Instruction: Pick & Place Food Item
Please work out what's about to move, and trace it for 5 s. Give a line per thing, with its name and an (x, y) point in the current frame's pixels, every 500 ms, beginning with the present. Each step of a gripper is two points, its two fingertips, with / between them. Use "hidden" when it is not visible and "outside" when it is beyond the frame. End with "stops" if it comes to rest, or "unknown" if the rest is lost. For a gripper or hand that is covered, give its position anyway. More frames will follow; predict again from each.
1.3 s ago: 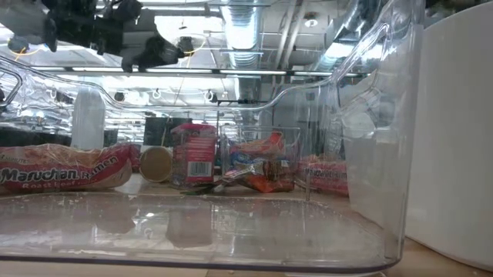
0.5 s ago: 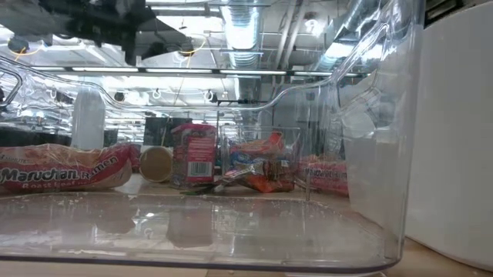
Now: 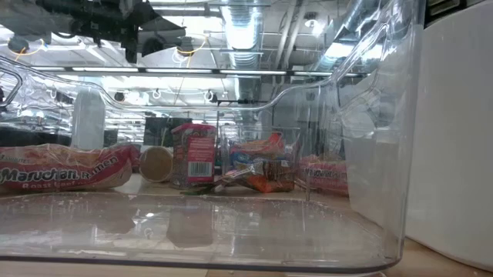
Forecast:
robot's right gripper: outside outside outside outside outside outside outside outside (482, 63)/(456, 70) (374, 106)/(373, 105) (405, 158)/(407, 158)

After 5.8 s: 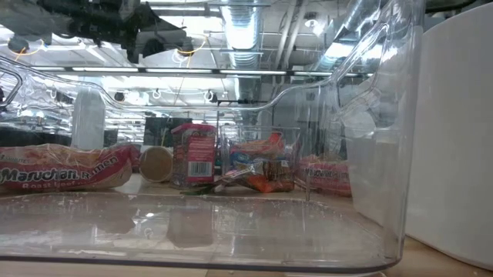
robot's right gripper: (432, 168)/(433, 170) (432, 183)/(434, 182) (423, 185)/(424, 184) (423, 193)/(423, 193) (424, 195)/(425, 195) (419, 187)/(419, 187) (395, 151)/(395, 151) (393, 79)/(393, 79) outside outside outside

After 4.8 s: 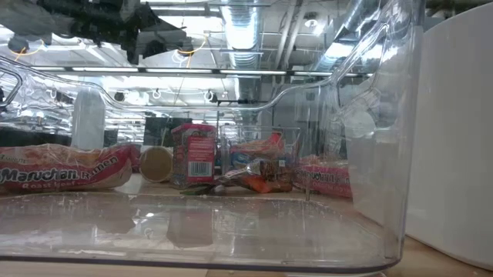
robot's left gripper: (183, 43)/(186, 36) (183, 44)/(186, 36) (183, 44)/(186, 36) (183, 44)/(186, 36) (183, 43)/(185, 36) (183, 43)/(185, 36) (183, 43)/(185, 36) (183, 43)/(186, 35) (183, 43)/(186, 35) (183, 43)/(186, 35) (185, 32)/(184, 23)

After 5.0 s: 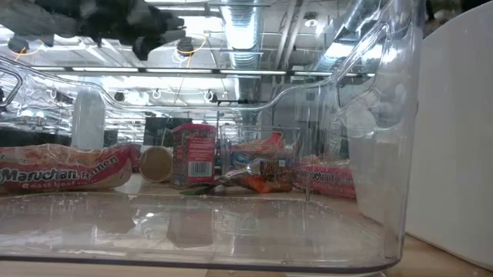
pink spice tin: (193, 155) (193, 155) (193, 155) (193, 155) (193, 155) (193, 155) (194, 156) (198, 156) (201, 154) stops
robot's left gripper: (185, 33)/(184, 24) (185, 32)/(184, 23) (185, 34)/(184, 25) (185, 42)/(186, 34) outside (213, 76)/(198, 77) (207, 122)/(180, 124) (210, 124)/(180, 128) (205, 125)/(174, 130) (211, 123)/(181, 131) (216, 120)/(181, 130)
robot's right gripper: outside (395, 23)/(395, 23) (397, 41)/(397, 41) (397, 41)/(397, 41) (394, 40)/(394, 40) (396, 39)/(396, 39) (398, 40)/(398, 40) stops

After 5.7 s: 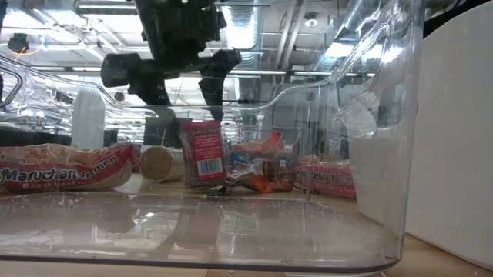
pink spice tin: (204, 154) (202, 155) (196, 155) (204, 112) (208, 43) (211, 3) (222, 6) (268, 42) (263, 95) (263, 128) (275, 125)
robot's left gripper: (218, 124)/(180, 134) (221, 132)/(184, 144) (208, 137)/(184, 143) (214, 94)/(195, 101) (213, 14)/(190, 16) outside outside (278, 2)/(235, 8) (278, 77)/(229, 93) (285, 83)/(231, 105) (302, 80)/(250, 103)
robot's right gripper: (402, 43)/(402, 43) (404, 45)/(404, 45) (404, 46)/(404, 46) (404, 46)/(404, 46) (399, 49)/(399, 49) (402, 48)/(402, 48) (409, 45)/(409, 45) (413, 46)/(413, 46) (415, 44)/(415, 44) (417, 44)/(417, 44) (420, 44)/(420, 44)

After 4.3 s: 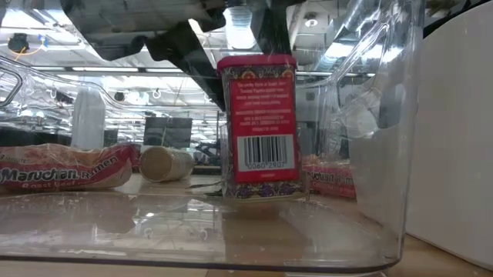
pink spice tin: (260, 128) (268, 129) (285, 119) (293, 130) (300, 141) (276, 146) (275, 147) (290, 147) stops
robot's left gripper: (283, 84)/(231, 104) (293, 86)/(243, 108) (309, 74)/(252, 100) (314, 74)/(257, 100) (315, 70)/(265, 97) (304, 74)/(260, 98) (288, 61)/(242, 80) (295, 85)/(248, 110) (271, 25)/(234, 41) (236, 9)/(228, 7) (207, 24)/(207, 25)
robot's right gripper: (416, 43)/(416, 43) (417, 44)/(417, 44) (424, 47)/(424, 47) (428, 45)/(428, 45) (430, 45)/(430, 45) (432, 45)/(432, 45) (432, 45)/(432, 45) (432, 45)/(432, 45) (436, 46)/(436, 46) (425, 48)/(425, 48) (401, 80)/(401, 80)

